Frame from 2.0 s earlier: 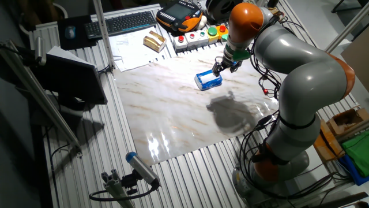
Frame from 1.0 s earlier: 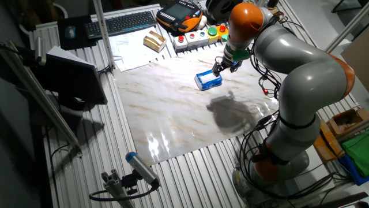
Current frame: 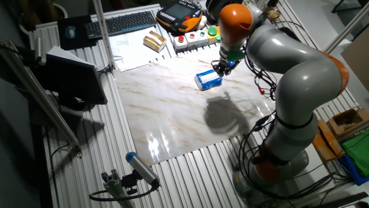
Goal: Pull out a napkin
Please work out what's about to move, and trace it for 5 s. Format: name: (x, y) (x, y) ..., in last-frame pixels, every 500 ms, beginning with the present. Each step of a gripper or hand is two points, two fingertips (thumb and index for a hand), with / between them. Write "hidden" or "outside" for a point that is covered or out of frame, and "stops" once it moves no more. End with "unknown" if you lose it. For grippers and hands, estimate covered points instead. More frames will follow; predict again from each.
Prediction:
gripper: (221, 75)/(224, 74) (223, 74)/(223, 74) (222, 75)/(222, 75) (219, 75)/(219, 75) (218, 74)/(218, 74) (218, 75)/(218, 75) (216, 76)/(216, 76) (215, 75)/(215, 75) (215, 75)/(215, 75) (214, 75)/(214, 75) (211, 73)/(211, 73)

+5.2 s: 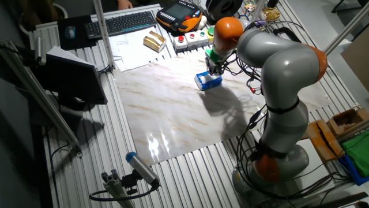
gripper: (210, 72)/(210, 73) (207, 70)/(210, 75) (204, 68)/(210, 77) (204, 70)/(208, 78) (204, 71)/(208, 79) (205, 73)/(209, 81) (207, 76)/(209, 79) (209, 77)/(209, 77) (210, 76)/(210, 76) (211, 75)/(211, 75) (211, 72)/(211, 72)

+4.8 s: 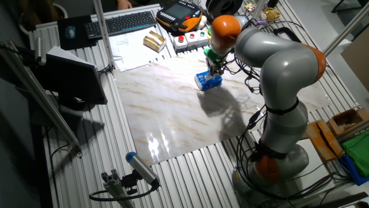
white napkin: (211, 75) (208, 74) (204, 75) (200, 78) (197, 81) (196, 83) (195, 86) (193, 89) (193, 90) (192, 91) (190, 91)
gripper: (211, 73)/(211, 73) (208, 71)/(208, 71) (205, 72)/(205, 72) (202, 74)/(202, 74) (198, 76)/(198, 76) (197, 78)/(197, 78) (195, 81)/(195, 81) (194, 83)/(194, 83) (194, 85)/(194, 85) (191, 83)/(195, 86) (192, 79)/(199, 84)

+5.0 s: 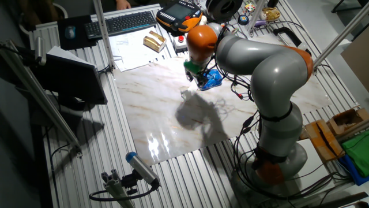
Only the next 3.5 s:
human hand: (130, 8)/(126, 10) (130, 8)/(126, 10) (131, 8)/(127, 10) (132, 5)/(128, 7) (133, 2)/(129, 5) (140, 8)/(138, 13) (145, 10)/(144, 17) (140, 12)/(136, 19)
gripper: (192, 79)/(199, 84) (200, 73)/(206, 76) (209, 73)/(210, 73) (215, 72)/(215, 72) (218, 71)/(218, 71) stops

